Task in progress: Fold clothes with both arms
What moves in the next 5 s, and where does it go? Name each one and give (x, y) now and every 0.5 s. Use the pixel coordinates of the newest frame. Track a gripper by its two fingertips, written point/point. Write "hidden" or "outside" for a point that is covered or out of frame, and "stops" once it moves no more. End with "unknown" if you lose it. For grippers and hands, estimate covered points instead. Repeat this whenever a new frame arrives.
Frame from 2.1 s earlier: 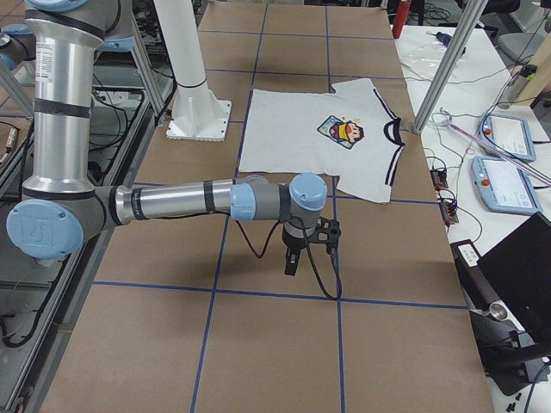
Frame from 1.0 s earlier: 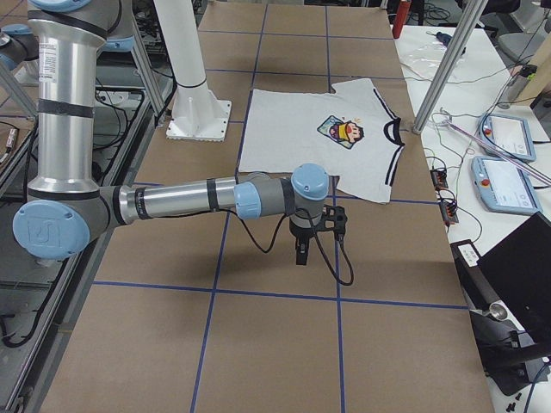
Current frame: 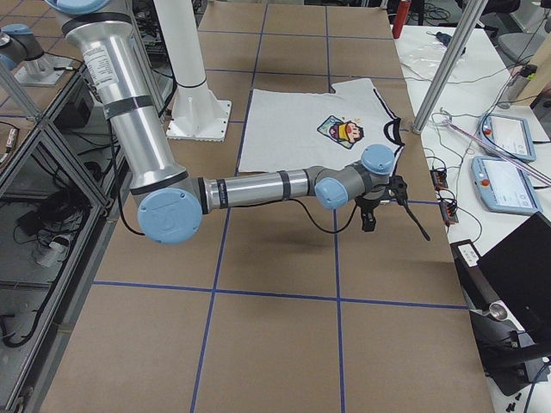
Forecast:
robot's right gripper: (360, 205)/(365, 229) (379, 196)/(385, 216) (382, 195)/(386, 212) (386, 191)/(389, 206) (388, 192)/(390, 207) (389, 192)/(390, 205) (389, 199)/(389, 200) (384, 176)/(384, 176) (383, 156)/(383, 157) (389, 160)/(389, 160) (393, 159)/(393, 164)

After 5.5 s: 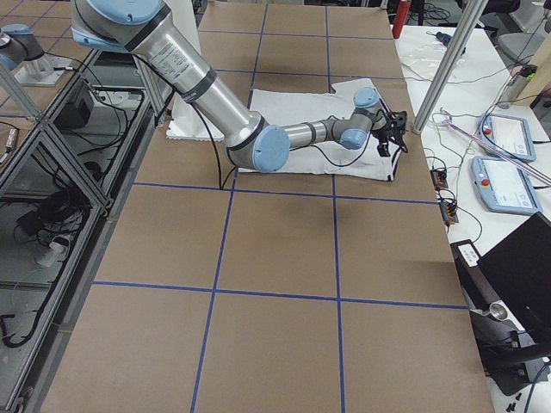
robot's left gripper: outside/(318, 4) (332, 23)/(331, 27) (347, 52)/(348, 56) (362, 66)/(364, 71) (366, 77)/(367, 80) (366, 80)/(367, 83) (367, 82)/(367, 82) (369, 88)/(369, 89) (372, 100)/(372, 100) (373, 103)/(373, 103) (369, 101)/(371, 104)
robot's right gripper: (390, 138)/(388, 156) (363, 133)/(360, 152) (338, 133)/(335, 155) (332, 134)/(329, 156) (332, 135)/(329, 157) (333, 136)/(330, 158) (334, 137)/(331, 159) (335, 137)/(331, 159) (336, 140)/(332, 162) (337, 141)/(333, 162) (331, 139)/(326, 160)

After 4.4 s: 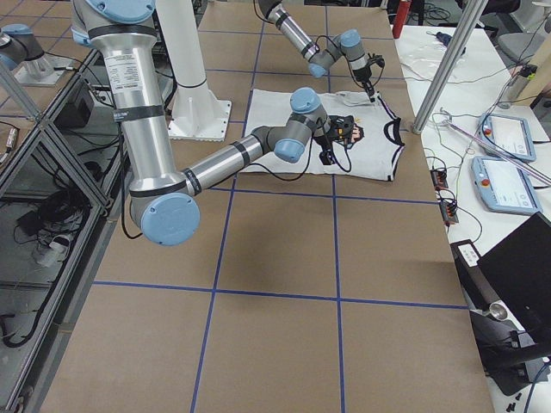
robot's left gripper: (373, 103)/(373, 103) (371, 102)/(373, 105) (346, 100)/(347, 101) (325, 91)/(326, 90) (314, 81)/(315, 78) (313, 79)/(314, 77) (313, 79)/(314, 77) (313, 79)/(314, 77) (313, 79)/(314, 76) (294, 76)/(296, 73) (272, 73)/(275, 73)
robot's right gripper: (337, 141)/(333, 162) (334, 139)/(329, 161) (310, 136)/(301, 155) (278, 147)/(265, 163) (259, 160)/(245, 172) (249, 162)/(236, 174) (246, 163)/(233, 174) (244, 166)/(234, 174) (240, 169)/(240, 169) (241, 162)/(241, 162) (242, 157)/(242, 157)

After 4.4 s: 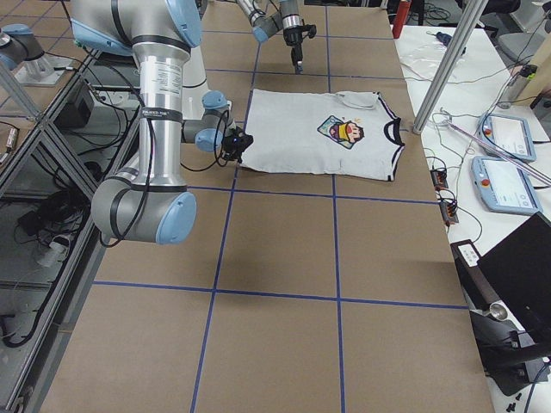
robot's left gripper: (299, 76)/(301, 73) (275, 74)/(278, 73) (262, 76)/(265, 79) (256, 86)/(260, 90) (256, 89)/(259, 93) (257, 92)/(258, 92) (256, 88)/(256, 88) (241, 76)/(241, 76) (241, 63)/(241, 63) (278, 64)/(278, 64) (317, 62)/(317, 62)
robot's right gripper: (241, 162)/(241, 162) (242, 158)/(242, 158) (242, 155)/(242, 155) (241, 154)/(241, 154) (241, 154)/(241, 154) (241, 154)/(241, 154) (240, 151)/(240, 151) (227, 142)/(227, 142) (235, 132)/(235, 132) (276, 137)/(276, 137) (321, 137)/(321, 137)

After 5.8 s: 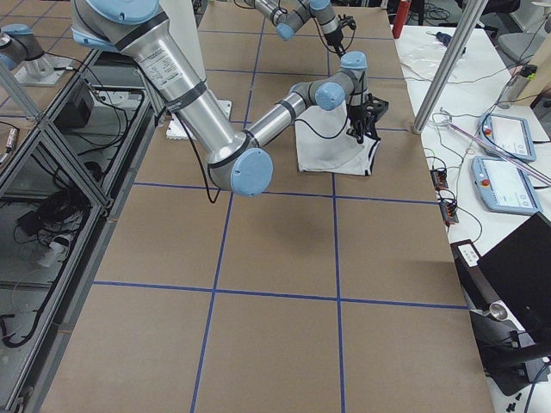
white printed T-shirt: (335, 127) (336, 129) (336, 130) (337, 130) (337, 131) (337, 131) (337, 131) (337, 131) (337, 131) (334, 132) (317, 136)
robot's left gripper: (346, 66)/(346, 66) (354, 78)/(354, 78) (356, 82)/(356, 82) (356, 81)/(358, 84) (355, 79)/(356, 82) (350, 77)/(351, 80) stops
robot's right gripper: (360, 143)/(360, 143) (365, 157)/(365, 157) (365, 162)/(365, 162) (373, 156)/(368, 164) (360, 151)/(352, 161) (332, 153)/(322, 164) (321, 159)/(310, 170) (316, 162)/(306, 172) (314, 165)/(306, 173) (308, 164)/(307, 164) (296, 149)/(295, 149)

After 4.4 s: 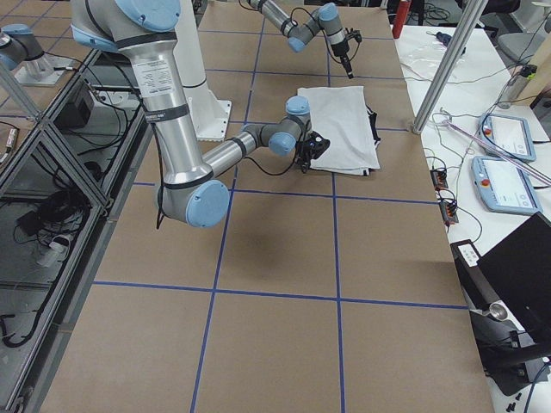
white printed T-shirt: (337, 131) (320, 135) (302, 139) (287, 142) (275, 143) (264, 145) (258, 145) (258, 145) (259, 145) (282, 136) (305, 127)
robot's left gripper: (350, 77)/(352, 80) (350, 76)/(351, 78) (344, 74)/(346, 76) (324, 78)/(326, 80) (299, 85)/(302, 87) (277, 94)/(282, 97) (274, 99)/(277, 102) (275, 101)/(278, 104) (282, 101)/(282, 101) (314, 95)/(314, 95) (358, 94)/(358, 94)
robot's right gripper: (308, 165)/(308, 166) (300, 152)/(300, 152) (265, 139)/(264, 140) (215, 140)/(215, 141) (210, 137)/(202, 142) (256, 128)/(238, 138) (274, 130)/(256, 141) (274, 132)/(257, 142) (274, 131)/(256, 142) (275, 130)/(258, 141) (282, 126)/(265, 138)

